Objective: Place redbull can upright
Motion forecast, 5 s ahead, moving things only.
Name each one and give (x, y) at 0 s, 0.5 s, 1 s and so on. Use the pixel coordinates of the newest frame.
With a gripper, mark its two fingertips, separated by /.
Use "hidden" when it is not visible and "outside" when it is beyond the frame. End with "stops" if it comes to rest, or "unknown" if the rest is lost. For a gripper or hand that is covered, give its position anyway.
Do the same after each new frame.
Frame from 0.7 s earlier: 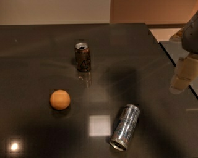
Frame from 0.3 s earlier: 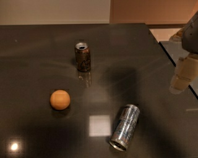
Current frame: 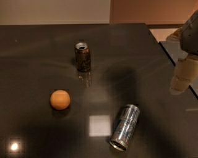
silver and blue Red Bull can: (125, 127) (125, 127) (125, 127) (125, 127) (125, 127) (125, 127) (125, 127) (125, 127) (124, 126) (123, 121) (121, 109)
robot gripper: (166, 39)/(174, 93) (152, 44)/(172, 99) (136, 56)/(171, 109) (121, 71)/(169, 121) (110, 87)/(167, 132) (102, 103)/(165, 141) (98, 114)/(162, 145) (98, 121)/(155, 147) (106, 124)/(142, 141) (110, 120)/(133, 132) (109, 105)/(129, 120)

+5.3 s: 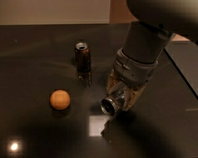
silver and blue Red Bull can: (118, 99) (114, 90) (110, 83) (111, 82) (112, 81) (114, 81) (115, 83) (116, 85) (117, 86) (117, 88) (117, 89)
robot gripper: (108, 94)/(126, 110) (105, 82)/(119, 100) (104, 71)/(114, 92) (108, 69)/(113, 91) (111, 68)/(113, 89) (115, 67)/(114, 89) (118, 69)/(115, 90) (120, 70)/(116, 91) (121, 72)/(117, 93) (121, 74)/(117, 94) (120, 75)/(117, 94)

